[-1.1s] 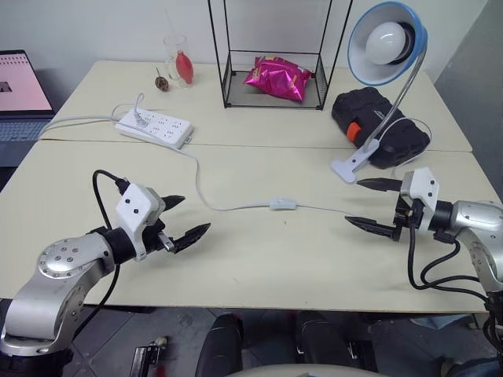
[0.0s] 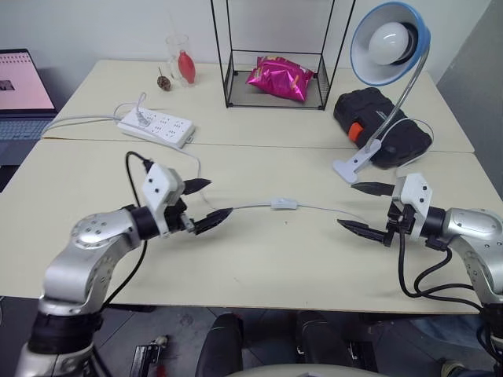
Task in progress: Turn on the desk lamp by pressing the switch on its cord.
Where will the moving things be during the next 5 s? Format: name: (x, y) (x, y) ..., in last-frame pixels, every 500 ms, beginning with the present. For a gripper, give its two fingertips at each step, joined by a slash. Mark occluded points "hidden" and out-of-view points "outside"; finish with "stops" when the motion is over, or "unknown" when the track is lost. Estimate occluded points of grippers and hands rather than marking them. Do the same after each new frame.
white inline cord switch: (283, 204) (283, 204) (283, 204) (284, 204) (286, 201) (288, 184) (289, 175) (290, 175) (291, 175) (290, 176) (285, 185)
left gripper: (211, 181)/(233, 209) (244, 187)/(259, 212) (270, 196)/(281, 218) (274, 198)/(283, 214) (277, 197)/(283, 207) (280, 183)/(286, 192) (282, 175)/(288, 185) (283, 175)/(289, 185) (283, 175)/(290, 185) (282, 177)/(288, 187) (278, 185)/(283, 195)
right gripper: (351, 185)/(337, 220) (348, 192)/(331, 224) (346, 200)/(327, 232) (346, 201)/(327, 233) (342, 202)/(323, 231) (320, 205)/(299, 214) (286, 187)/(284, 188) (288, 168)/(286, 169) (288, 169)/(286, 170) (289, 176)/(286, 180) (306, 183)/(297, 198)

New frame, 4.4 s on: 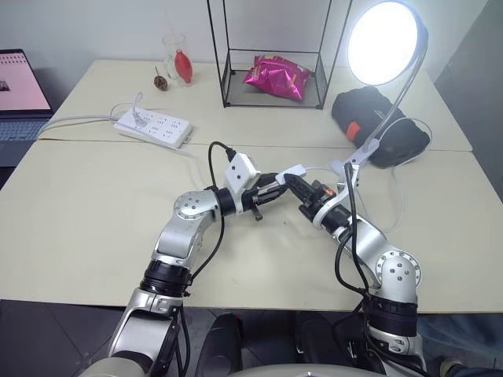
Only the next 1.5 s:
white inline cord switch: (291, 174) (286, 183) (282, 192) (279, 201)
left gripper: (283, 176)/(289, 185) (278, 183)/(284, 193) (274, 191)/(279, 201) (271, 197)/(276, 208)
right gripper: (286, 174)/(284, 176) (302, 182)/(295, 194) (319, 189)/(306, 212) (335, 189)/(319, 223)

